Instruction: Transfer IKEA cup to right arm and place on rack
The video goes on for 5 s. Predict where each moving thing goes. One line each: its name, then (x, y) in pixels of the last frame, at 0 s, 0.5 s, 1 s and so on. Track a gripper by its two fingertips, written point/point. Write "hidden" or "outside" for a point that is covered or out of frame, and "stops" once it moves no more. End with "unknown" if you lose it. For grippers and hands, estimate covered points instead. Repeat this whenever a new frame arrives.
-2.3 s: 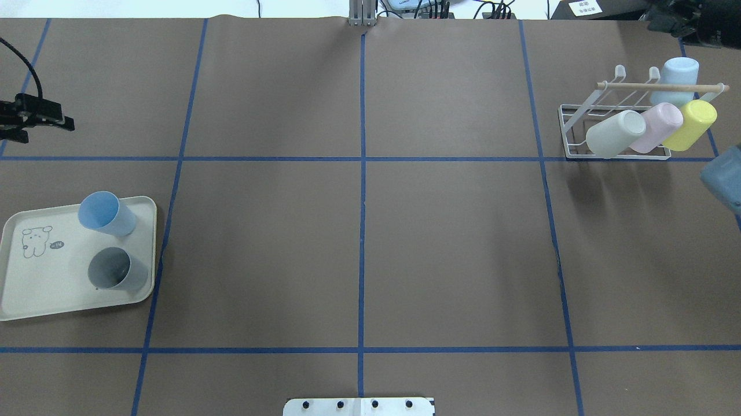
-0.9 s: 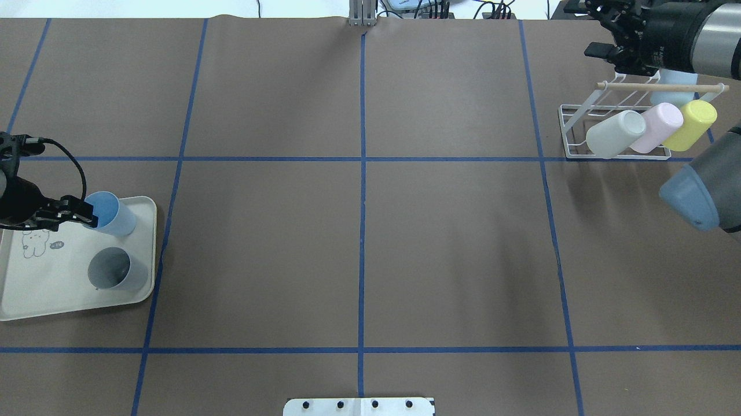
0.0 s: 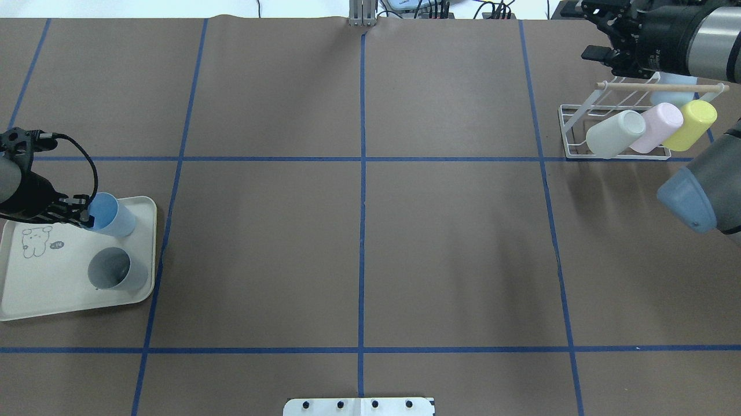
light blue cup: (106, 214) (110, 173) (113, 132) (148, 95) (198, 59) (262, 63) (326, 68) (334, 80) (350, 87) (364, 94) (376, 101)
robot's left gripper: (84, 223)/(95, 222) (64, 209)/(65, 209) (74, 153)/(75, 152) (133, 100)/(134, 99) (189, 83)/(189, 82) (276, 86)/(275, 85) (327, 100)/(327, 98) (338, 110)/(337, 109) (349, 112)/(348, 111) (370, 123)/(369, 122) (378, 129)/(377, 128)
robot's right gripper: (564, 11)/(583, 51) (561, 12)/(580, 52) (547, 20)/(566, 60) (525, 30)/(539, 73) (517, 21)/(522, 72) (501, 24)/(501, 77) (458, 32)/(456, 88) (415, 47)/(414, 102) (393, 71)/(397, 121) stops

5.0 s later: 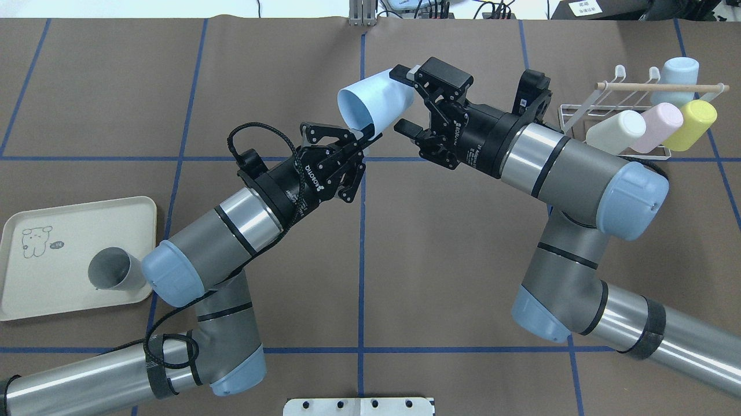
light blue cup: (376, 102) (381, 111) (385, 116) (387, 120) (391, 118) (413, 98) (455, 57) (497, 37) (541, 30) (588, 32) (630, 24)
robot's left gripper: (378, 129)/(378, 128) (384, 139)/(383, 138) (390, 143)/(390, 141) (393, 148)/(393, 147) (400, 154)/(392, 134) (398, 173)/(377, 123) (394, 170)/(375, 122) (388, 166)/(384, 124) (378, 143)/(396, 99) (335, 111)/(363, 61) (312, 102)/(343, 51)
robot's right gripper: (393, 73)/(397, 121) (392, 71)/(396, 119) (391, 70)/(395, 119) (389, 73)/(393, 118) (389, 79)/(393, 112) (412, 54)/(417, 86) (458, 12)/(463, 43) outside/(513, 14) outside/(566, 9) outside/(614, 9) outside

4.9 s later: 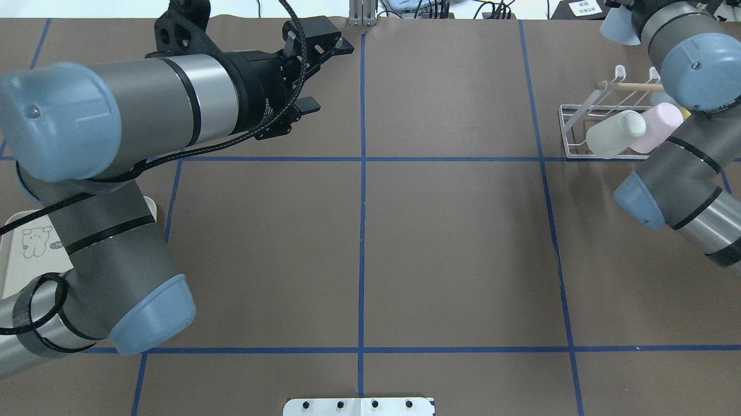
light blue cup: (622, 23) (655, 30) (662, 42) (659, 52) (653, 56) (648, 59) (647, 57) (642, 68) (635, 84) (640, 84) (645, 84)
robot's left gripper: (316, 101)/(346, 49) (288, 109)/(326, 67) (281, 113)/(320, 73) (279, 115)/(318, 75) (278, 117)/(317, 78) (278, 117)/(317, 78) (278, 117)/(317, 78) (280, 119)/(319, 80) (280, 119)/(320, 80) (279, 118)/(318, 78) (269, 108)/(308, 68)
robot's right gripper: outside outside (669, 3)/(705, 8) (658, 19)/(693, 24) (651, 31)/(686, 35) (645, 34)/(680, 38) (639, 32)/(673, 36) (642, 36)/(677, 39) (643, 38)/(679, 41) (639, 36)/(688, 40) (649, 0)/(700, 7)

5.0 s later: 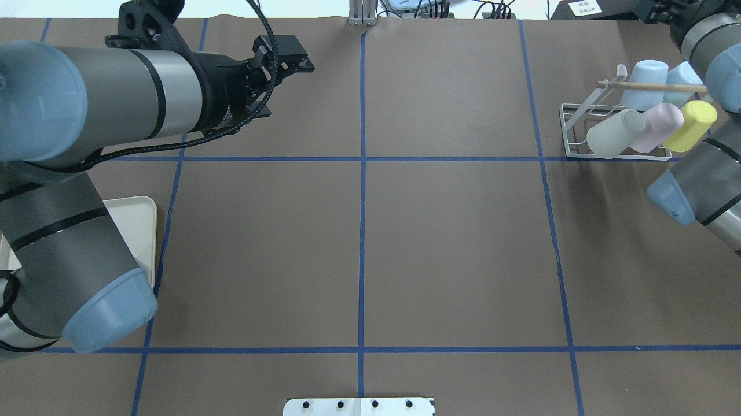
grey cup: hidden hidden (117, 270) (117, 270) (117, 270) (117, 270) (117, 270) (117, 270) (117, 270) (100, 247) (74, 213)
robot's left gripper: (267, 107)/(306, 67) (210, 92)/(250, 56) (129, 88)/(172, 61) (58, 128)/(105, 111) (35, 192)/(84, 181) (62, 247)/(111, 241) (62, 262)/(111, 256) (65, 271)/(114, 265) (80, 277)/(111, 274) (93, 276)/(97, 275) (51, 226)/(52, 226)
robot's right gripper: outside/(701, 4) outside outside outside/(521, 36) (450, 16)/(479, 55) (440, 28)/(469, 67) stops

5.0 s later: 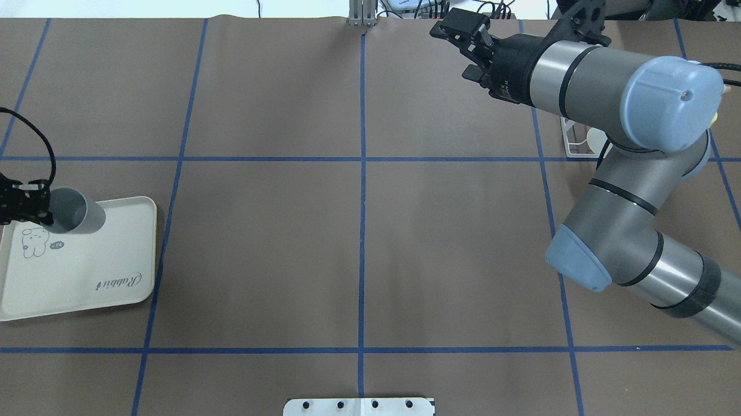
grey cup: (73, 211) (105, 119) (155, 47) (188, 19) (222, 17) (254, 15) (288, 19) (324, 33) (351, 50) (368, 65) (378, 75)
robot's left gripper: (50, 221)/(52, 221) (85, 126)/(86, 125) (143, 69)/(144, 68) (182, 44)/(182, 43) (217, 44)/(217, 43) (257, 41)/(256, 39) (286, 47)/(285, 46) (332, 64)/(331, 63) (355, 82)/(355, 81) (371, 96)/(370, 95) (379, 107)/(378, 106)
robot's right gripper: (435, 31)/(465, 70) (432, 28)/(459, 68) (430, 20)/(452, 65) (426, 8)/(442, 60) outside/(434, 55) (428, 0)/(432, 58) (429, 12)/(425, 68) (409, 31)/(408, 83) (402, 41)/(403, 92) (395, 44)/(397, 95) (392, 47)/(394, 97)

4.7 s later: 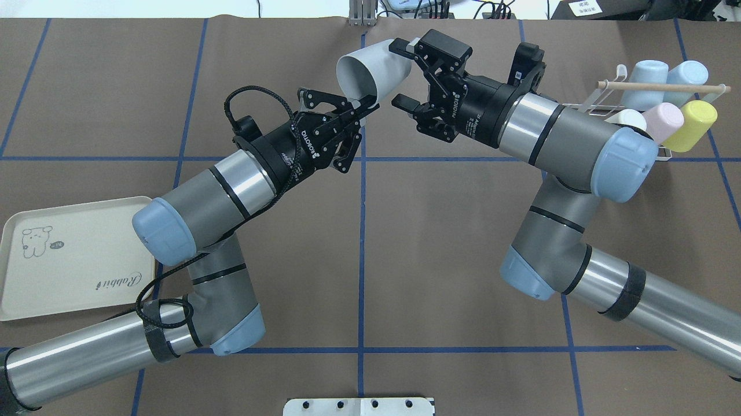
grey cup: (374, 70) (381, 80) (386, 85) (389, 88) (395, 84) (415, 61) (435, 37) (468, 11) (504, 2) hidden hidden
robot's left gripper: (375, 101)/(375, 100) (383, 109)/(382, 107) (387, 113)/(387, 112) (392, 116)/(391, 115) (394, 119)/(393, 117) (395, 135)/(383, 99) (384, 136)/(364, 82) (363, 118)/(345, 65) (340, 119)/(336, 73) (310, 105)/(325, 62) (288, 109)/(317, 73)
robot's right gripper: (393, 46)/(395, 96) (392, 48)/(395, 97) (392, 47)/(394, 97) (390, 49)/(393, 96) (387, 51)/(390, 93) (388, 54)/(392, 88) (422, 12)/(425, 47) outside/(476, 3) outside outside outside

